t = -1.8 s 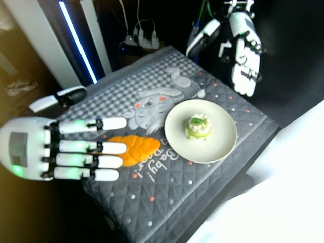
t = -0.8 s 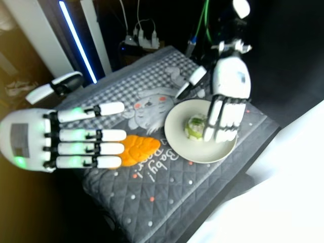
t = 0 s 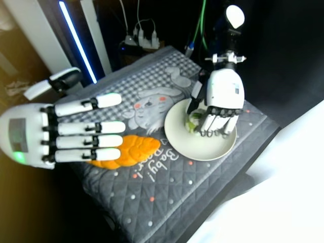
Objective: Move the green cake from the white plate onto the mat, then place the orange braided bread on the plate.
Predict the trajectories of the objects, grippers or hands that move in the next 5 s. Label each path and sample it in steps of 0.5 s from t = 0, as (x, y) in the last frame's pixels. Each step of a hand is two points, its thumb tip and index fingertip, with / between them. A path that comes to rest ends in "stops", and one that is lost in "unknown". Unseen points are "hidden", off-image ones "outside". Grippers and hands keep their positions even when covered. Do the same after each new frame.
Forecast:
green cake: (197, 123) (200, 109) (184, 89) (166, 81) (158, 81) (156, 84) stops
left robot hand: (25, 96)/(121, 99) (27, 95)/(123, 100) (26, 95)/(123, 101) (26, 94)/(122, 100) (26, 93)/(121, 98) (26, 93)/(121, 97) (27, 96)/(122, 103) (32, 110)/(127, 129) (45, 121)/(139, 147) (69, 122)/(146, 148) (93, 122)/(154, 150)
right robot hand: (188, 113)/(201, 133) (190, 100)/(206, 119) (176, 80)/(183, 98) (161, 71)/(161, 89) (153, 68)/(152, 87) (154, 67)/(148, 95) (151, 60)/(146, 90) (165, 57)/(175, 84) (180, 60)/(202, 84) (183, 59)/(209, 77) (186, 57)/(216, 71)

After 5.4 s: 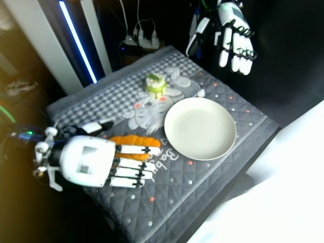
orange braided bread: (121, 152) (120, 150) (116, 149) (118, 147) (133, 137) (156, 126) (177, 125) (188, 127) (196, 127) (201, 130) (199, 130)
left robot hand: (112, 123)/(159, 151) (110, 135)/(157, 149) (107, 140)/(149, 149) (110, 137)/(150, 145) (125, 126)/(167, 131) (149, 116)/(191, 115) (171, 114)/(212, 113) (183, 115)/(222, 115) (192, 114)/(230, 114) (189, 108)/(239, 107) (177, 95)/(235, 86)
right robot hand: (188, 55)/(222, 66) (183, 52)/(216, 62) (184, 52)/(216, 62) (184, 53)/(218, 64) (184, 54)/(218, 66) (181, 51)/(218, 65) (179, 49)/(216, 63) (179, 47)/(214, 59) (178, 45)/(212, 56) (177, 45)/(211, 56) (176, 46)/(209, 57)

